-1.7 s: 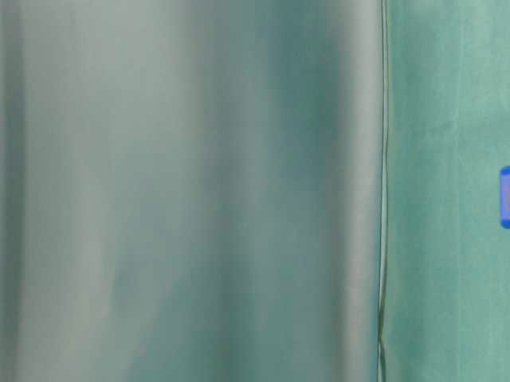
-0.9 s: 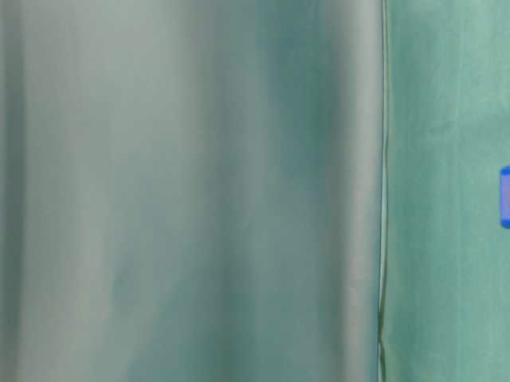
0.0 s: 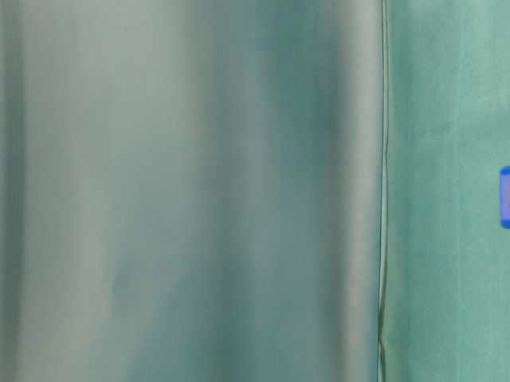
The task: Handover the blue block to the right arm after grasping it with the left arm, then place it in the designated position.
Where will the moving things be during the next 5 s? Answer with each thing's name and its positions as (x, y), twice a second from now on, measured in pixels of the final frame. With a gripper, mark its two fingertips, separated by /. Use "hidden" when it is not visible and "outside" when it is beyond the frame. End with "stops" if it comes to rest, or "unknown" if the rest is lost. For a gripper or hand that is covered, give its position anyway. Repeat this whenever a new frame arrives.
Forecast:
left gripper: outside outside (148, 207)/(164, 206) (216, 188)/(222, 193) (301, 185)/(300, 189) (326, 181)/(322, 185) (351, 177)/(345, 181) (388, 179)/(383, 184) (444, 190)/(441, 195) (499, 201)/(499, 206) (508, 202)/(508, 208)

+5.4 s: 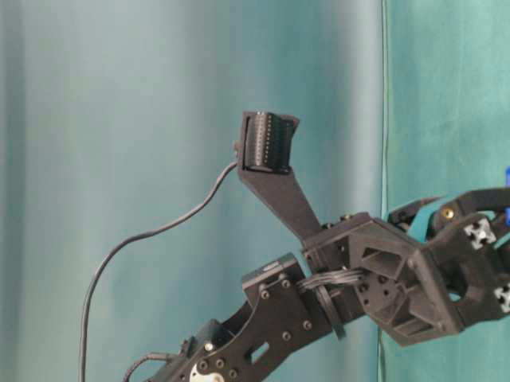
blue block: (508, 197) (508, 197) (465, 196) (353, 182) (189, 178) (122, 180) (121, 180) (116, 183) (54, 251) (81, 272) (76, 271)
left gripper: (508, 199)/(508, 204) (508, 199)/(508, 204) (489, 195)/(476, 200) (371, 180)/(364, 189) (196, 175)/(194, 191) (124, 178)/(132, 196) (124, 178)/(132, 196) (117, 180)/(128, 199) (47, 250)/(75, 267) (75, 273)/(103, 286) (70, 272)/(100, 285)

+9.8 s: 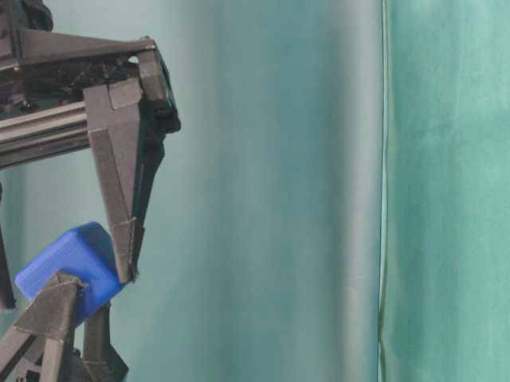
blue block: (75, 273) (77, 274) (83, 273) (88, 274) (92, 276) (93, 277) (104, 224) (96, 186) (109, 176) (98, 166) (65, 146)
left gripper: (70, 278)/(100, 290) (70, 278)/(101, 290) (78, 276)/(106, 288) (78, 280)/(109, 289) (77, 286)/(111, 289) (76, 289)/(112, 290) (61, 313)/(101, 285) (60, 319)/(100, 285) (63, 320)/(102, 286) stops
right gripper: (127, 279)/(8, 307) (125, 280)/(23, 309) (132, 277)/(30, 307) (135, 277)/(36, 307) (137, 277)/(40, 307) (138, 277)/(43, 307) (146, 212)/(55, 239) (138, 171)/(47, 198) (144, 161)/(60, 190) (112, 147)/(44, 178) (40, 135)/(21, 149)

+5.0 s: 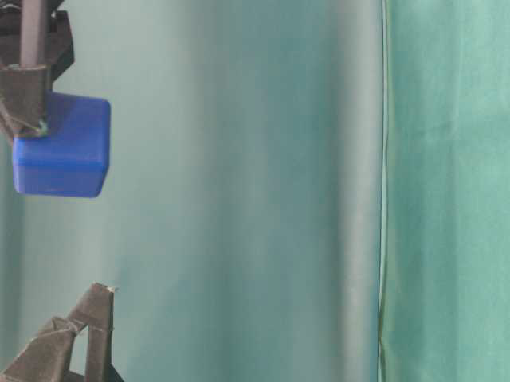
blue block: (61, 144) (66, 144) (71, 144) (134, 147) (203, 125) (249, 106) (254, 105) (298, 117) (392, 152) (471, 194) (503, 231)
right gripper: (33, 134)/(19, 146) (37, 135)/(27, 146) (41, 137)/(35, 145) (106, 146)/(103, 149) (180, 132)/(173, 135) (229, 117)/(217, 121) (234, 117)/(222, 121) (284, 130)/(265, 134) (389, 168)/(360, 172) (478, 213)/(444, 214) (508, 239)/(489, 237)

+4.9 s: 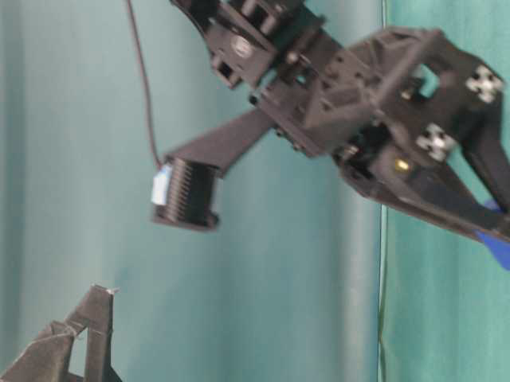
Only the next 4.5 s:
blue block: (502, 231) (506, 230) (506, 230) (506, 213) (506, 196) stops
right gripper: (508, 238)/(486, 237) (508, 243)/(502, 238) (508, 243)/(500, 240) (508, 246)/(496, 238) (506, 248)/(489, 237) (399, 239)/(388, 232) (316, 226)/(310, 223) (293, 194)/(288, 196) (254, 145)/(251, 160) (226, 109)/(223, 134)

